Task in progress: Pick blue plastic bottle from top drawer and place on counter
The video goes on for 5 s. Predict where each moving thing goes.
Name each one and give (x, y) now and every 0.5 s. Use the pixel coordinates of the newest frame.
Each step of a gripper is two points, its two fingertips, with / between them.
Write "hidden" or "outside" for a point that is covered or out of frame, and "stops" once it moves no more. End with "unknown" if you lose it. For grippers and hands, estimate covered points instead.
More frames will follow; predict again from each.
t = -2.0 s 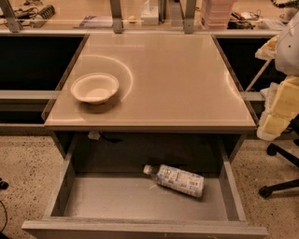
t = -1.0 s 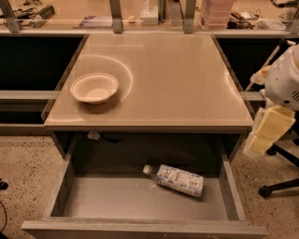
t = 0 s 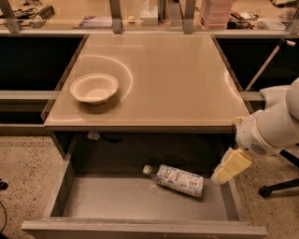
plastic bottle with blue label: (176, 180) (176, 180) (176, 180) (176, 180) (176, 180) (176, 180) (177, 180) (175, 180) (173, 180) (170, 181) (170, 175)
robot gripper with yellow fingers: (217, 180)/(235, 121) (207, 187)/(225, 124) (193, 188)/(207, 124) (188, 191)/(202, 129) (174, 200)/(188, 146) (165, 193)/(182, 147) (162, 195)/(180, 152) (157, 205)/(175, 162) (156, 203)/(173, 167) (155, 201)/(170, 172) (156, 191)/(170, 167)

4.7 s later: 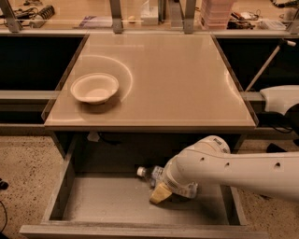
plastic bottle with blue label: (170, 181) (171, 172) (171, 162) (170, 154) (170, 153) (192, 149) (214, 145) (215, 144) (209, 124) (214, 106) (218, 88)
robot gripper with yellow fingers: (154, 200)/(169, 174) (156, 187)/(170, 164) (159, 173)/(171, 154) (158, 166)/(170, 145) (158, 166)/(170, 144) (178, 161)/(190, 140) (198, 157)/(210, 135) (198, 156)/(210, 134) (192, 136)/(204, 113) (196, 118)/(207, 95) (199, 99)/(211, 77)

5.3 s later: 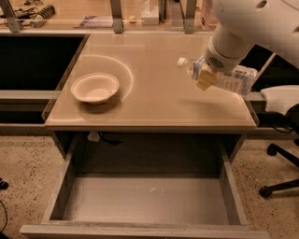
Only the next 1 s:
plastic bottle with blue label: (221, 76) (221, 86) (221, 96)
robot gripper with yellow fingers: (201, 87)/(214, 65) (203, 95)/(215, 74) (204, 103)/(216, 84)

